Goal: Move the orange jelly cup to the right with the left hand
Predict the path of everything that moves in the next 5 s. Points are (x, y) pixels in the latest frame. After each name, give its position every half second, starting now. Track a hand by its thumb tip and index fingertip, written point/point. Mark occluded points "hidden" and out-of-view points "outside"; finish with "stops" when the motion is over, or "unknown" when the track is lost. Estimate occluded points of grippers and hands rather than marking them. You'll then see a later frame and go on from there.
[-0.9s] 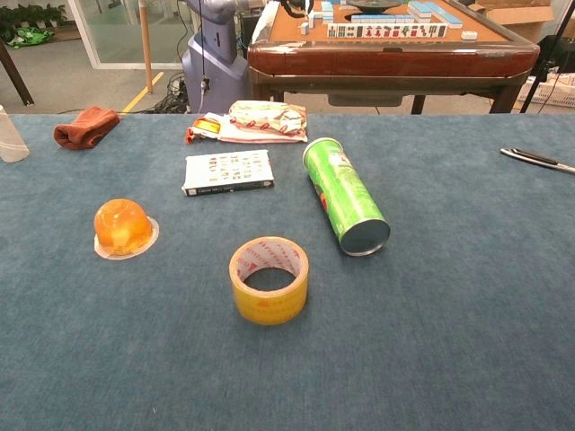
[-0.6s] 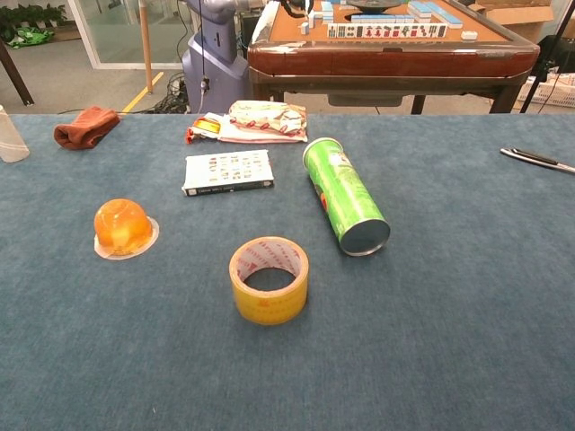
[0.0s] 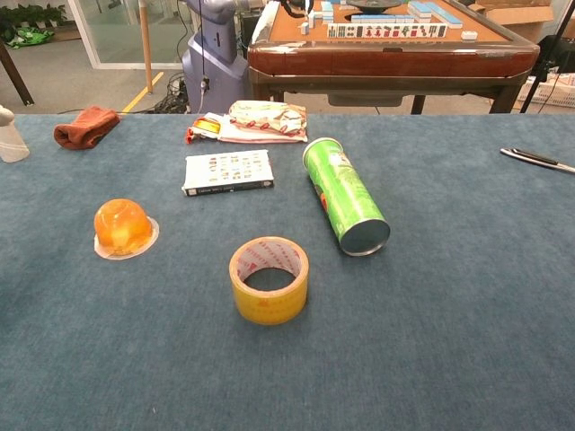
orange jelly cup: (125, 229) (125, 229) (125, 229) (125, 229) (133, 230) (154, 233) (186, 236) (191, 238) (192, 238) (203, 234) (220, 228)
white five-fingered robot hand: outside (39, 230)/(78, 137) (55, 228)/(96, 141) (77, 221)/(116, 140) (98, 213)/(129, 132) (126, 214)/(154, 132) (160, 216)/(191, 130) (149, 227)/(186, 139) (157, 239)/(197, 151) (181, 236)/(225, 146) (209, 229)/(251, 140)

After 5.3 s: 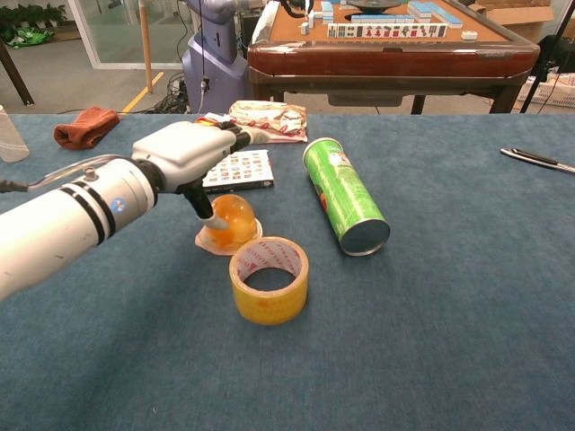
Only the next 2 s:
white five-fingered robot hand: (226, 225)/(266, 137) (245, 215)/(284, 129) (212, 206)/(252, 112) outside outside

